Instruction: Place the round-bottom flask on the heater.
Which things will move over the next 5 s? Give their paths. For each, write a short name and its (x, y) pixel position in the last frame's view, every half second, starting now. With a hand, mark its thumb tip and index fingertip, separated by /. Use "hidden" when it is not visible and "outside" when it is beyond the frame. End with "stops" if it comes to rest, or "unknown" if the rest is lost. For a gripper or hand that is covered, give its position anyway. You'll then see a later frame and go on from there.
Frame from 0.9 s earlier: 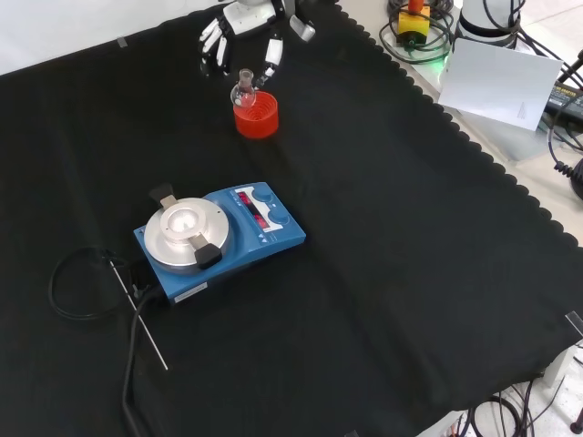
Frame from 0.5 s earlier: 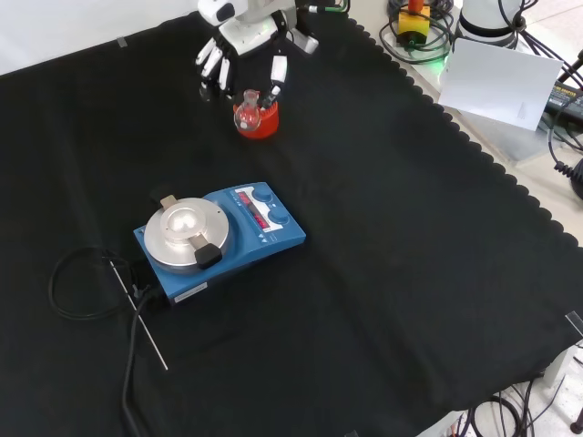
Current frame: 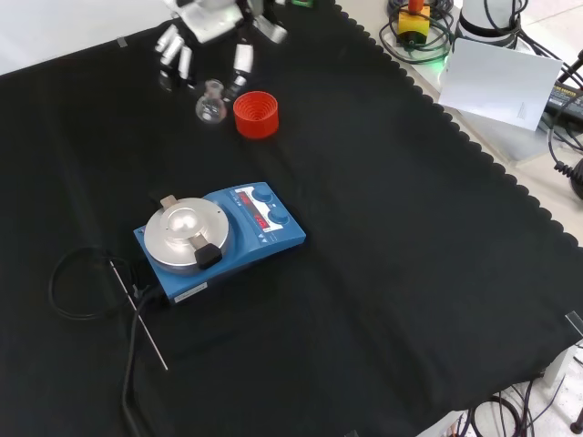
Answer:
round-bottom glass flask: (211, 106) (186, 117) (179, 133) (179, 149) (174, 164) (173, 180) (175, 191) (178, 204) (179, 210) stops
white five-fingered robot hand: (225, 99)/(199, 92) (200, 111)/(171, 105) (193, 126)/(161, 121) (194, 142)/(161, 139) (189, 157)/(157, 156) (188, 172)/(155, 173) (190, 183)/(156, 184) (194, 194)/(160, 198) (195, 199)/(161, 205) stops

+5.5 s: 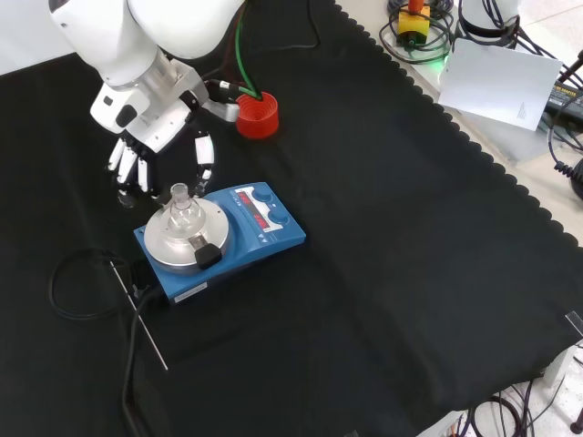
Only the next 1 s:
white five-fingered robot hand: (198, 197)/(164, 204) (200, 193)/(150, 203) (201, 190)/(142, 202)

